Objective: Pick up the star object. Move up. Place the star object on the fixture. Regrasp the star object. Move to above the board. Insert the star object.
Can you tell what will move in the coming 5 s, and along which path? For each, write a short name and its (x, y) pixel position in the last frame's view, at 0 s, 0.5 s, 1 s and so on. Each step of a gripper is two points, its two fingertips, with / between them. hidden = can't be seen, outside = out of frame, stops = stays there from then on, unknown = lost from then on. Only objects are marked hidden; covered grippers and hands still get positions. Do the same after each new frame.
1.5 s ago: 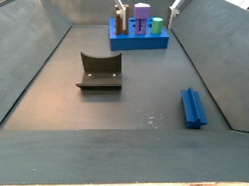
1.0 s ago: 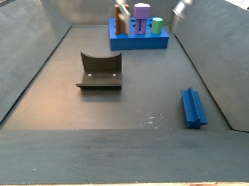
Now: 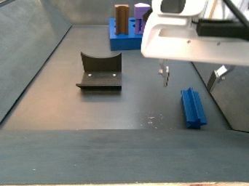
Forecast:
gripper: (167, 84)/(206, 89) (169, 93)/(207, 99) (177, 102)/(216, 107) (179, 106)/(217, 111) (179, 106)/(217, 110) (164, 104)/(200, 109) (175, 110)/(210, 113) (173, 110)/(207, 112) (177, 118)/(212, 119) (188, 120)/(204, 120) (189, 119)/(205, 119)

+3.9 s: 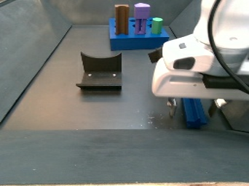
blue star peg: (193, 108) (194, 107) (195, 106) (196, 105) (197, 103) (197, 102) (198, 101) (199, 100) (200, 99) (201, 97) (201, 96)
gripper: (176, 116)/(210, 117) (185, 120)/(207, 120) (190, 119)/(205, 119) (189, 118)/(204, 118) (191, 111)/(207, 112) (192, 109)/(208, 110) (192, 109)/(208, 110) (192, 108)/(208, 110) (192, 108)/(208, 110) (192, 108)/(208, 110) (192, 106)/(209, 107)

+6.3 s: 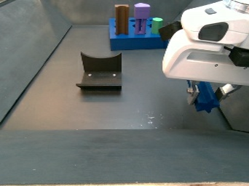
blue star peg: (203, 91) (203, 91) (203, 91) (190, 82) (159, 58) (131, 32) (115, 19) (105, 15) (102, 18) (99, 24) hidden
gripper: (193, 102)/(210, 103) (193, 102)/(210, 103) (193, 102)/(210, 103) (179, 92)/(196, 93) (144, 64)/(159, 66) (117, 36)/(132, 38) (103, 25)/(119, 27) (96, 25)/(113, 25) (91, 24)/(107, 23) (93, 37)/(108, 37) (94, 59)/(108, 59)

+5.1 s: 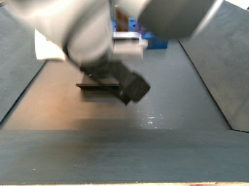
gripper: (94, 63)/(108, 63) (86, 74)/(114, 74) (82, 58)/(112, 58) (78, 42)/(111, 42) (79, 13)/(112, 12) (81, 6)/(113, 4) (81, 8)/(114, 5) (81, 8)/(115, 5) (81, 6)/(116, 4) (81, 5)/(116, 3) (84, 19)/(117, 16)

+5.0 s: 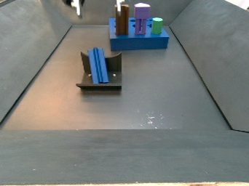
blue star peg: (98, 66) (98, 66) (98, 60) (98, 53) (98, 47) (95, 25) (94, 6) (100, 0) hidden hidden hidden
gripper: (84, 19)/(117, 16) (88, 43)/(118, 41) (89, 60)/(117, 57) (95, 60)/(108, 59) (92, 42)/(106, 42) (88, 20)/(104, 19) outside outside outside outside outside

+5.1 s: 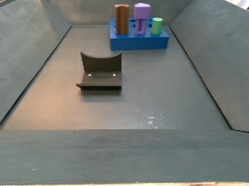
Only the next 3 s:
blue star peg: hidden hidden (149, 1) (149, 10) (150, 13) (153, 14) (153, 17)
gripper: outside outside outside (145, 5)/(153, 6) (145, 8)/(154, 9) (150, 8)/(159, 9) (148, 12)/(156, 13)

